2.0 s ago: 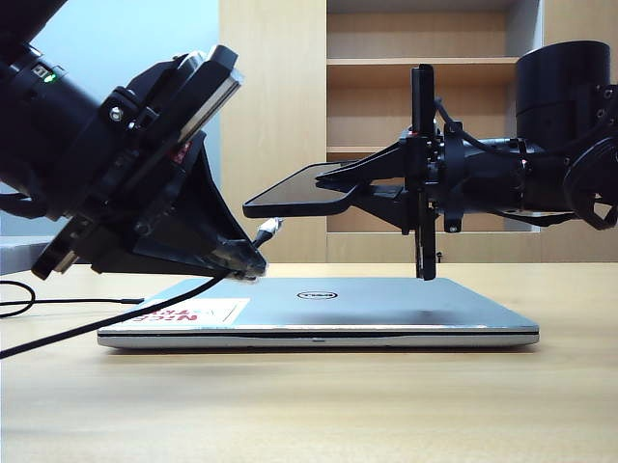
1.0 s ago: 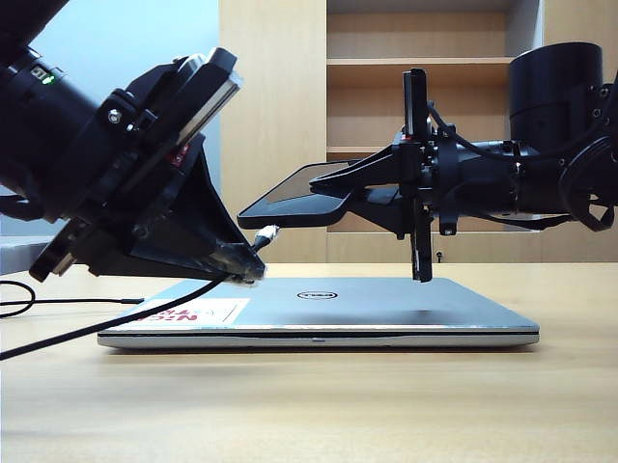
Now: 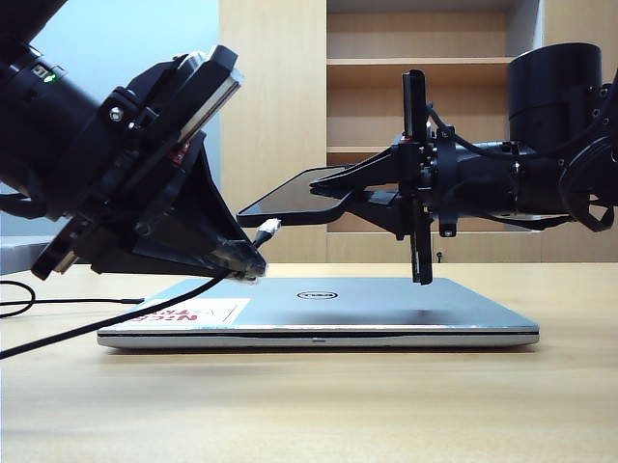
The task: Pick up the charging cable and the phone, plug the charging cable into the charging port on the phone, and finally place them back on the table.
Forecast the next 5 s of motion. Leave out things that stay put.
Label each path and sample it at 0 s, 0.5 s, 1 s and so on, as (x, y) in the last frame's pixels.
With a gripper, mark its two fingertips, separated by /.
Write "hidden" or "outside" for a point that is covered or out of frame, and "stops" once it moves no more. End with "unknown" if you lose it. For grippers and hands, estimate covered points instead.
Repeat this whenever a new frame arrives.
black smartphone: (305, 196) (303, 195) (301, 194) (301, 191) (301, 185) (303, 183) (304, 183) (304, 181) (305, 178) (298, 178) (288, 178)
robot's left gripper: (258, 273)/(261, 271) (256, 277)/(259, 275) (256, 276)/(260, 273) (258, 273)/(261, 271) (256, 277)/(260, 274) (257, 275)/(260, 272) (257, 275)/(260, 272) (257, 274)/(261, 272) (256, 276)/(260, 274) (255, 279)/(258, 277) (251, 289)/(255, 287)
robot's right gripper: (313, 188)/(314, 192) (308, 185)/(309, 190) (310, 186)/(310, 191) (311, 186)/(311, 191) (308, 175)/(309, 180) (312, 175)/(313, 180) (312, 174)/(312, 179) (312, 171)/(312, 176) (311, 169)/(311, 174) (304, 168)/(305, 173) (294, 172)/(294, 177)

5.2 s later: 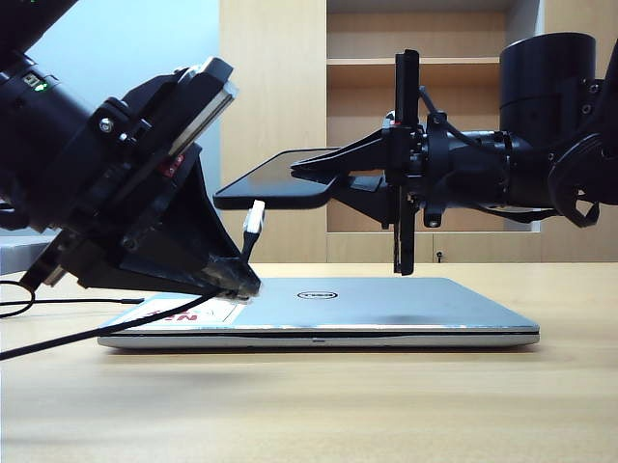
black smartphone: (284, 178) (297, 175) (311, 170) (325, 166) (328, 166) (320, 167) (311, 168) (306, 168) stops
black charging cable: (130, 324) (131, 317) (132, 310) (133, 304) (133, 306) (133, 307) (133, 308) (133, 308) (133, 309) stops
robot's left gripper: (251, 289)/(255, 286) (262, 265)/(266, 263) (268, 260)/(271, 257) (282, 245)/(286, 242) (271, 268)/(275, 264) (271, 267)/(275, 264) (271, 267)/(275, 264) (271, 267)/(275, 264) (270, 270)/(274, 267) (268, 274)/(272, 271) (267, 278)/(271, 274)
robot's right gripper: (293, 171)/(293, 177) (299, 154)/(299, 160) (303, 152)/(303, 157) (326, 156)/(326, 161) (331, 160)/(331, 165) (314, 158)/(314, 163) (315, 158)/(315, 163) (312, 157)/(312, 162) (305, 156)/(305, 161) stops

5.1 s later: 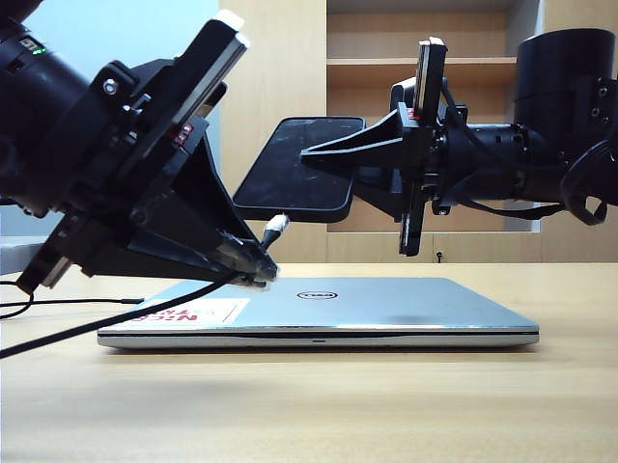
black smartphone: (301, 168) (301, 169) (301, 168) (332, 167) (389, 162) (431, 155) (498, 184) (542, 211) (552, 257) (556, 280) (555, 293)
black charging cable: (133, 314) (133, 312) (133, 311) (143, 307) (166, 295) (182, 304) (218, 351) (243, 372) (251, 380) stops
robot's left gripper: (267, 276)/(271, 273) (271, 270)/(275, 267) (272, 272)/(276, 268) (244, 284)/(319, 215) (297, 97)/(301, 92) (244, 88)/(246, 86) stops
robot's right gripper: (303, 157)/(303, 162) (302, 158)/(302, 163) (301, 157)/(301, 162) (309, 154)/(309, 159) (406, 153)/(406, 157) (429, 153)/(430, 157) (483, 190)/(486, 194) (539, 211)/(542, 214) (545, 259)/(549, 262) (550, 283)/(568, 296) (562, 275)/(587, 291)

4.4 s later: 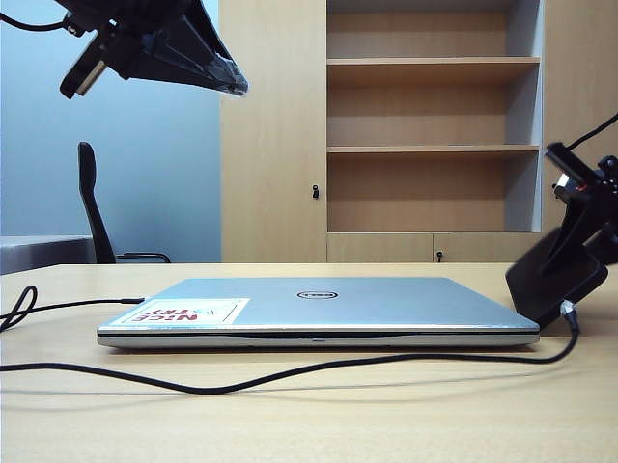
black smartphone: (556, 279) (554, 290) (560, 311) stops
robot's left gripper: (242, 92)/(245, 90) (242, 92)/(245, 90) (235, 60)/(237, 58) (137, 15)/(139, 13) (80, 65)/(82, 64) (63, 128)/(65, 127) (64, 152)/(66, 151) (39, 103)/(41, 102) outside outside outside
robot's right gripper: (550, 282)/(559, 290) (557, 279)/(581, 296) (605, 187)/(607, 188) (600, 81)/(600, 81) outside outside outside stops

